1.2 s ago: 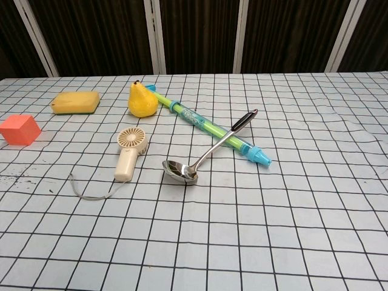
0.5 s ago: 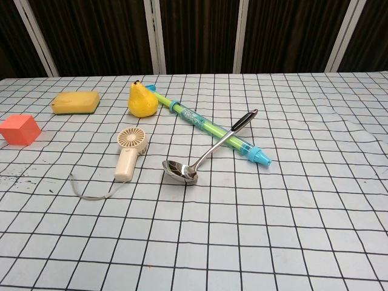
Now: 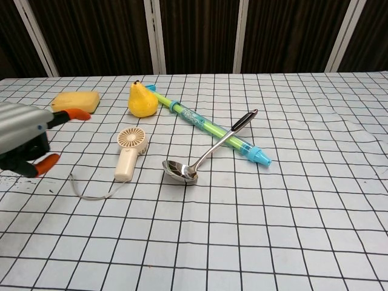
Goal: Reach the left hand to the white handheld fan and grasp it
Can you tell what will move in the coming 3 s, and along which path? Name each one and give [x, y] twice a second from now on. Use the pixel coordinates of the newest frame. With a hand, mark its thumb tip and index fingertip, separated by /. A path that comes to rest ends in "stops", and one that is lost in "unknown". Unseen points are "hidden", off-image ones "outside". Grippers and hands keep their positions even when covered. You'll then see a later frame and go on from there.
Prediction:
silver robot hand with orange fingertips: [58, 156]/[90, 118] [96, 166]/[119, 143] [104, 170]/[126, 146] [107, 173]/[129, 150] [108, 175]/[130, 151] [103, 167]/[125, 127] [97, 153]/[118, 92]

